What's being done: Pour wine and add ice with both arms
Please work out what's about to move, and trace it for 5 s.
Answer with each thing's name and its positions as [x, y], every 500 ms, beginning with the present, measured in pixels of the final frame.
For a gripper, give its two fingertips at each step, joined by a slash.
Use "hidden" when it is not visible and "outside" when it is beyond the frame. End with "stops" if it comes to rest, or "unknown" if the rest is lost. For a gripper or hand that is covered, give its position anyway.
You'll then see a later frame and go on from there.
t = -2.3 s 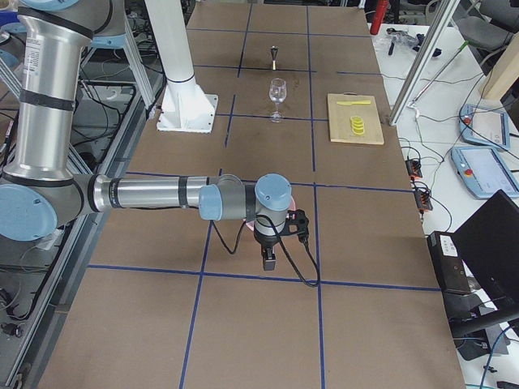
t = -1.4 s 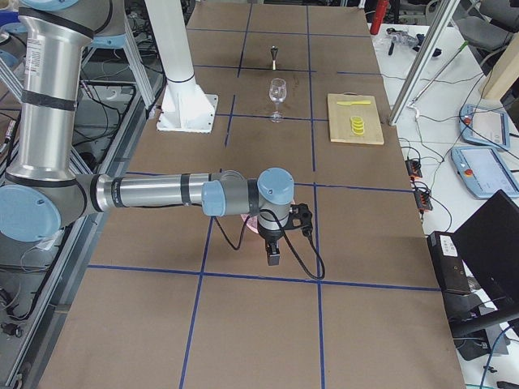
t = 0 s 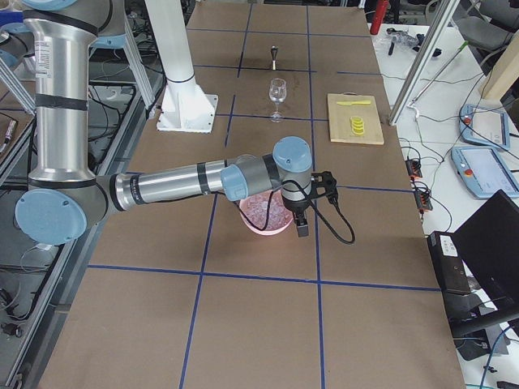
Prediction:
robot's left gripper: outside outside [302, 13]/[296, 18] [292, 29]/[287, 35] [283, 39]/[279, 46] [278, 45]/[275, 53] [275, 52]/[273, 60] [275, 56]/[272, 65] [274, 61]/[273, 66] stops

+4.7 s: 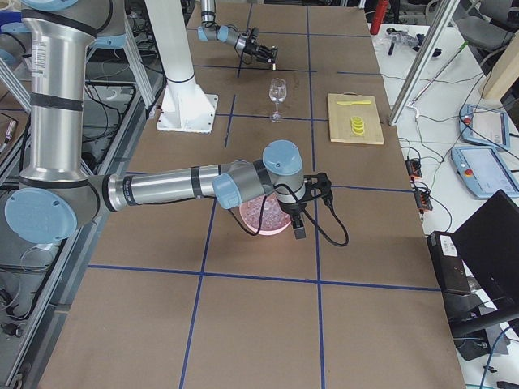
steel jigger: [274, 58] [274, 57] [274, 57] [274, 56] [274, 51] [273, 55] [272, 59] [272, 65] [276, 68] [282, 67] [282, 67]
robot's left gripper: [273, 62]/[272, 66] [274, 61]/[273, 65] [274, 61]/[274, 63] [274, 60]/[274, 62] [275, 55]/[274, 57] [274, 57]/[273, 59] [273, 63]/[272, 65] [273, 69]/[272, 72] [275, 75]/[273, 78] [283, 71]/[282, 75] [286, 71]/[285, 75]

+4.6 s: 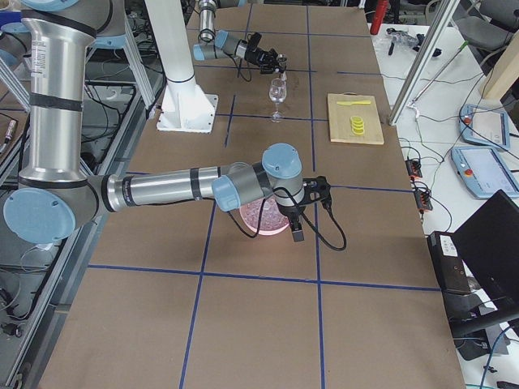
steel jigger: [282, 67] [282, 68] [282, 68] [282, 68] [282, 66] [283, 64] [283, 62] [283, 61] [284, 60] [283, 57] [282, 53]
robot's left gripper: [284, 71]/[282, 74] [286, 72]/[284, 75] [284, 74]/[282, 78] [284, 72]/[283, 77] [286, 68]/[284, 72] [287, 64]/[286, 68] [287, 63]/[286, 67] [287, 64]/[286, 67] [287, 61]/[286, 65] [288, 54]/[287, 59] [286, 55]/[285, 60]
robot's right gripper: [294, 212]/[299, 237] [293, 212]/[299, 237] [292, 213]/[297, 239] [292, 213]/[297, 239] [291, 214]/[296, 240] [291, 214]/[295, 240] [290, 215]/[294, 241] [288, 216]/[292, 242] stops

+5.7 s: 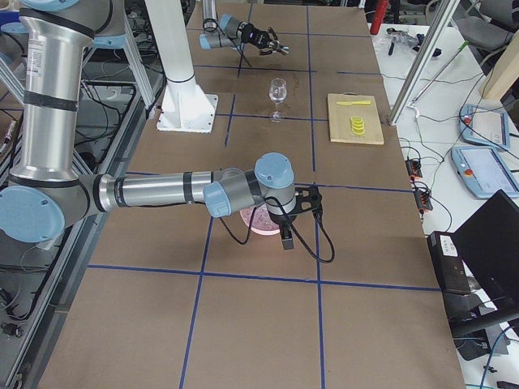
steel jigger: [280, 49] [275, 44] [271, 42] [271, 46] [274, 53] [275, 53] [276, 53] [275, 55] stops
robot's left gripper: [281, 51]/[279, 55] [275, 46]/[273, 49] [272, 47]/[270, 49] [271, 51]/[269, 53] [274, 57]/[272, 58] [276, 57]/[275, 59] [276, 58]/[275, 59] [275, 59]/[274, 61] stops

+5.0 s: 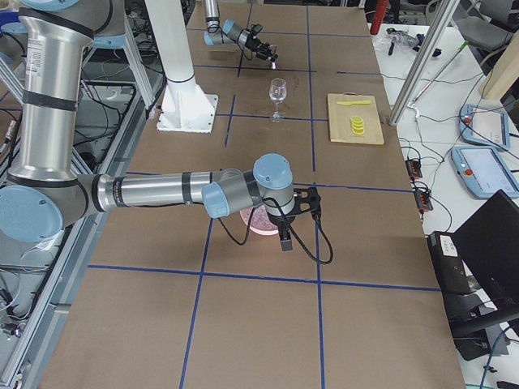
robot's left gripper: [275, 62]/[273, 64] [275, 58]/[270, 64] [278, 48]/[273, 56] [279, 43]/[275, 51] [288, 38]/[283, 46] [308, 25]/[301, 35] [321, 1]/[314, 13] outside/[306, 3] outside/[289, 3] outside/[274, 4] outside/[276, 2]
robot's right gripper: [284, 220]/[288, 246] [284, 220]/[288, 246] [285, 219]/[288, 245] [285, 218]/[289, 244] [286, 218]/[290, 244] [286, 217]/[291, 243] [286, 218]/[290, 244] [286, 218]/[290, 244] [286, 219]/[290, 245] [288, 213]/[291, 239] [287, 192]/[289, 216]

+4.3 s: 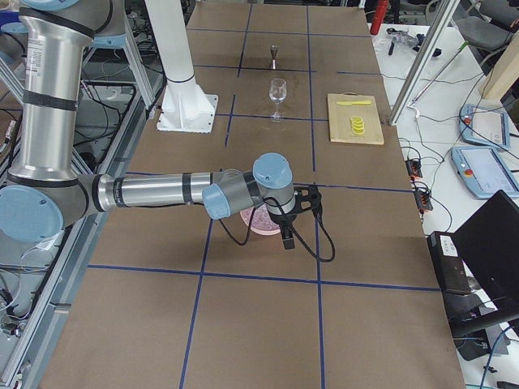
clear ice cube: [264, 211] [264, 211] [264, 211] [264, 211] [264, 211] [264, 211] [264, 210] [266, 194] [273, 171] [286, 131] [282, 101]
robot's right gripper: [286, 218]/[290, 244] [288, 200]/[292, 225] [280, 190]/[282, 212] [277, 191]/[275, 211] [272, 196]/[268, 214] [269, 198]/[266, 213] [266, 202]/[265, 209] [267, 194]/[266, 199] [275, 166]/[275, 171] [288, 125]/[289, 129] [285, 86]/[286, 90]

